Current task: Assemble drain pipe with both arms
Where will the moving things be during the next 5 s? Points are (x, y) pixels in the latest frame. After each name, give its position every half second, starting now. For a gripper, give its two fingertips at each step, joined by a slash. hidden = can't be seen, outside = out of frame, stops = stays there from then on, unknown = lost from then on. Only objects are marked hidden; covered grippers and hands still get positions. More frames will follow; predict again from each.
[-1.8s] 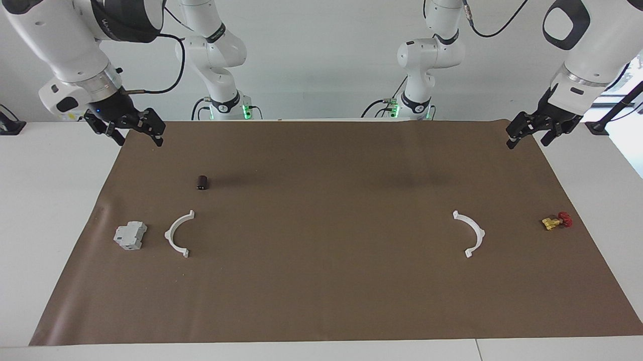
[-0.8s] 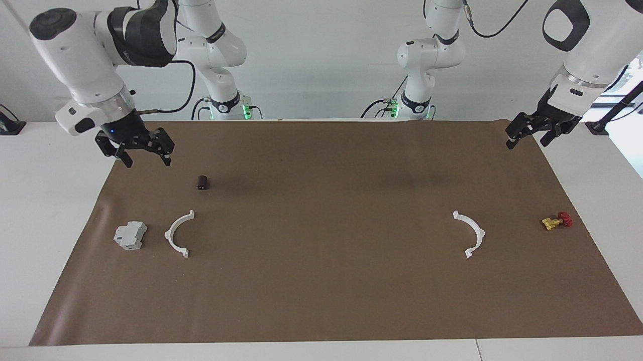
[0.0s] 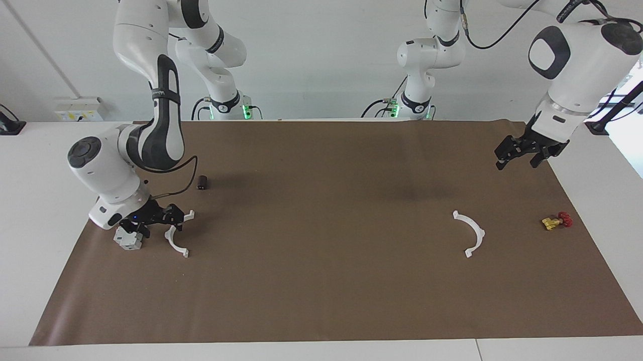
white half-ring pipe clamp: (178, 234) (178, 234) (178, 234) (178, 234) (178, 233) (183, 230) (197, 224) (266, 217) (331, 217) (339, 223) (340, 224)
white half-ring pipe clamp: (471, 233) (471, 233) (471, 233) (472, 233) (474, 232) (476, 225) (465, 213) (432, 213) stops
robot's left gripper: (501, 168)/(533, 165) (483, 209)/(512, 206) (473, 230)/(500, 228) (476, 234)/(490, 232) (480, 235)/(486, 234) (489, 225)/(495, 225) (472, 215)/(478, 214) (438, 213)/(444, 212) stops
robot's right gripper: (149, 236)/(179, 230) (158, 243)/(184, 236) (162, 240)/(184, 234) (161, 240)/(180, 235) (164, 239)/(177, 236) (170, 239)/(177, 237) (185, 230)/(192, 228) (249, 220)/(256, 220) (319, 219)/(326, 219) (325, 227)/(332, 227) (330, 227)/(336, 227)

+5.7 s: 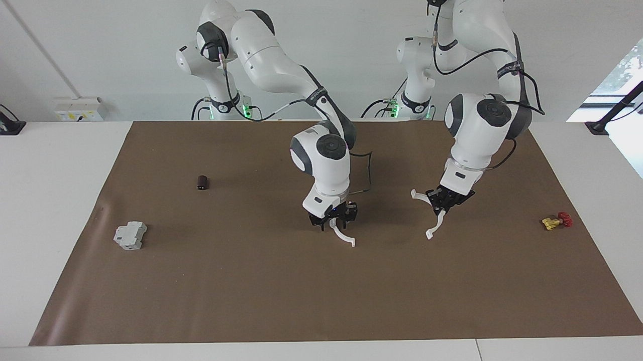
white half-ring pipe clamp: (430, 213) (419, 217) (392, 226) (373, 230) (368, 228) stops
robot's left gripper: (438, 213)/(444, 212) (433, 215)/(439, 214) (395, 229)/(401, 228) (377, 231)/(383, 230) (374, 229)/(380, 228) (373, 226)/(379, 225) (372, 224)/(378, 223) (372, 224)/(378, 224) (371, 224)/(377, 224) (371, 225)/(377, 224) (365, 222)/(376, 221)
robot's right gripper: (323, 230)/(342, 228) (240, 225)/(273, 222) (159, 174)/(196, 173) (154, 160)/(189, 160) (146, 162)/(180, 161) (146, 157)/(180, 156) (147, 149)/(181, 147) (146, 148)/(179, 147) (143, 148)/(177, 147) stops

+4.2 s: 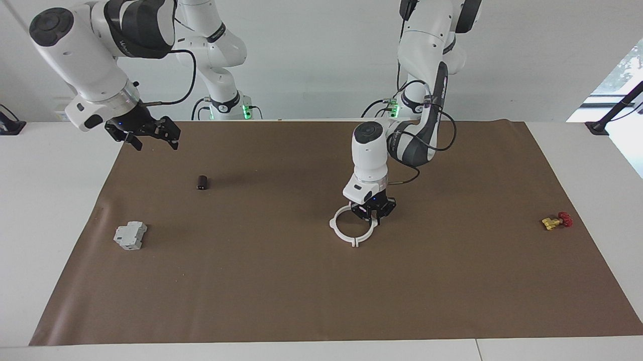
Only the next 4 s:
robot's left gripper: (371, 224)/(377, 224) (371, 224)/(377, 224) (357, 220)/(379, 218) (369, 223)/(396, 218) (425, 222)/(452, 216) (475, 191)/(505, 186) (506, 153)/(537, 149) (512, 141)/(544, 137) (511, 142)/(542, 138)

